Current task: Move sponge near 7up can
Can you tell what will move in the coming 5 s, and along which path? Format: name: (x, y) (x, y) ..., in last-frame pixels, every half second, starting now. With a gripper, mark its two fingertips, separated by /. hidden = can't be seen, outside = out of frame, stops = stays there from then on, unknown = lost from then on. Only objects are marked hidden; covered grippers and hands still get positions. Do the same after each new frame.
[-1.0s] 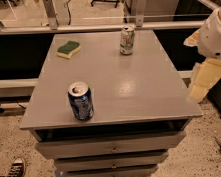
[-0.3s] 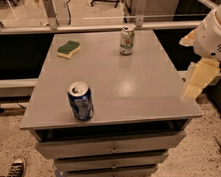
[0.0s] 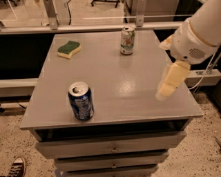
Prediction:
green and yellow sponge: (69, 49) (69, 49) (69, 49) (69, 49) (69, 49) (69, 49) (69, 49) (69, 49) (69, 49) (72, 49) (75, 48)
robot gripper: (160, 97)/(160, 46) (128, 87)/(133, 43) (109, 80)/(119, 39) (95, 78)/(108, 42) (79, 75)/(95, 43) (72, 69)/(88, 43) (65, 62)/(80, 42) (61, 57)/(74, 43) (61, 56)/(71, 46) (65, 56)/(72, 47) (68, 56)/(75, 47)

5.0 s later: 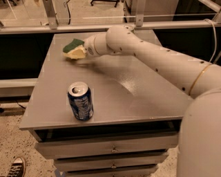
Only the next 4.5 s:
green and yellow sponge: (75, 48) (85, 48) (104, 52) (119, 56) (129, 57) (130, 57) (132, 55) (133, 54) (131, 54) (131, 56)
robot gripper: (68, 56)/(75, 47) (79, 57)/(85, 48) (98, 60)/(104, 51) (113, 63)/(118, 54) (123, 64)/(128, 56) (124, 63)/(129, 55) (126, 61)/(131, 53) (127, 60)/(132, 52) (124, 60)/(129, 52) (120, 62)/(131, 48)

